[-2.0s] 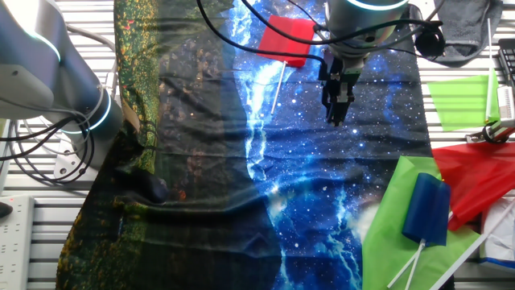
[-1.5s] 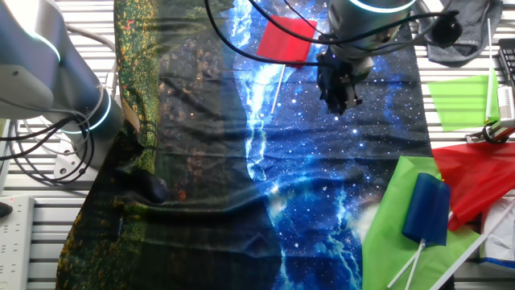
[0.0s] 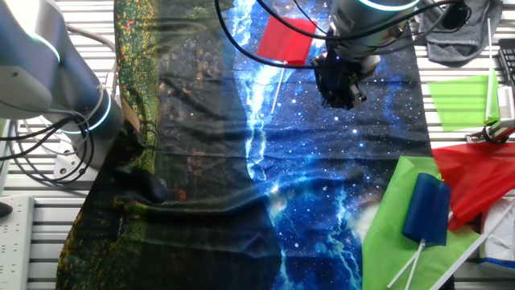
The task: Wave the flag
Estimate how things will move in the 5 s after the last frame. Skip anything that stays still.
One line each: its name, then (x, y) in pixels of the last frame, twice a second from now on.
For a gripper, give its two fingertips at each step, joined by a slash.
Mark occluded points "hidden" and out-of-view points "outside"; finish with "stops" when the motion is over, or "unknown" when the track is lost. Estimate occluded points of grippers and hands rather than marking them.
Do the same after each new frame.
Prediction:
gripper: (325, 104)/(325, 104) (322, 103)/(322, 103) (323, 102)/(323, 102) (323, 103)/(323, 103) (324, 103)/(324, 103) (323, 103)/(323, 103) (323, 102)/(323, 102) (297, 85)/(297, 85) (279, 79)/(279, 79) (273, 84)/(279, 88) (273, 82)/(278, 86)

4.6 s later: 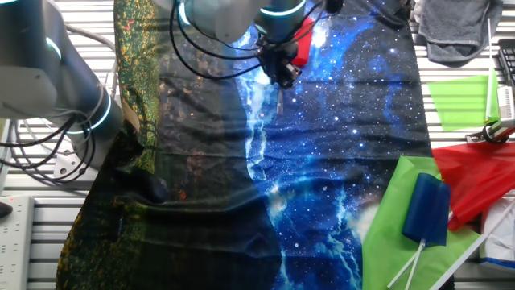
small red flag with white stick: (285, 49) (280, 49) (281, 49) (281, 49) (281, 49) (281, 49) (283, 49) (287, 49) (289, 47) (295, 39) (304, 39)
gripper: (276, 84)/(282, 89) (275, 85)/(281, 89) (276, 86)/(282, 90) (277, 88)/(283, 90) (274, 88)/(282, 88) (276, 90)/(284, 90) (280, 90)/(280, 90) (280, 90)/(280, 90) (289, 87)/(289, 88) (284, 72)/(284, 72) (285, 67)/(286, 68)

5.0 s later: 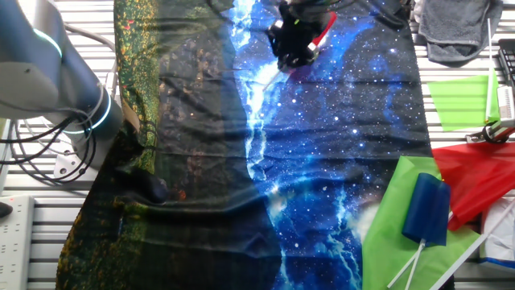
small red flag with white stick: (304, 39) (315, 48) (324, 58) (329, 69) (326, 78) (325, 75) (328, 73) (340, 91) (346, 107) (349, 113) (348, 111)
gripper: (283, 67)/(283, 67) (285, 65)/(286, 66) (290, 65)/(290, 65) (291, 72)/(292, 73) (295, 83)/(296, 84) (300, 82)/(300, 82) (300, 89)/(301, 90) (302, 103)/(303, 104) (302, 110)/(302, 111) stops

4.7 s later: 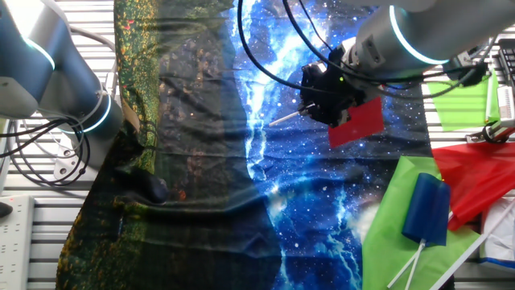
small red flag with white stick: (351, 113) (347, 109) (346, 110) (348, 112) (354, 107) (362, 111) (360, 132) (351, 136) (328, 114) (321, 113) (320, 113)
gripper: (301, 111)/(302, 112) (301, 112)/(301, 112) (302, 112)/(302, 112) (301, 111)/(302, 112) (304, 111)/(305, 112) (307, 121)/(308, 122) (308, 151)/(308, 152) (309, 158)/(310, 159) (311, 159)/(312, 159) stops

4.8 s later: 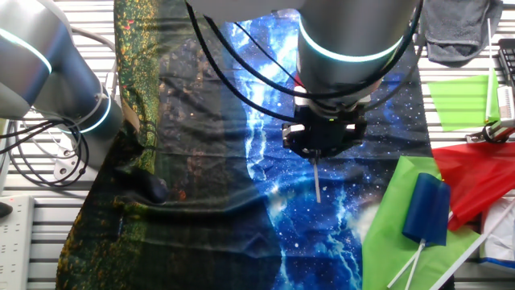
small red flag with white stick: (317, 113) (326, 112) (340, 120) (362, 142) (372, 164) (371, 159) (371, 152) (367, 141) (362, 134) stops
gripper: (314, 159)/(315, 159) (314, 160)/(315, 160) (313, 160)/(314, 160) (313, 161)/(314, 162) (314, 162)/(314, 163) (314, 155)/(314, 156) (312, 137)/(312, 138) (316, 128)/(317, 129) (315, 119)/(315, 119) (312, 115)/(312, 116) (310, 116)/(310, 118)

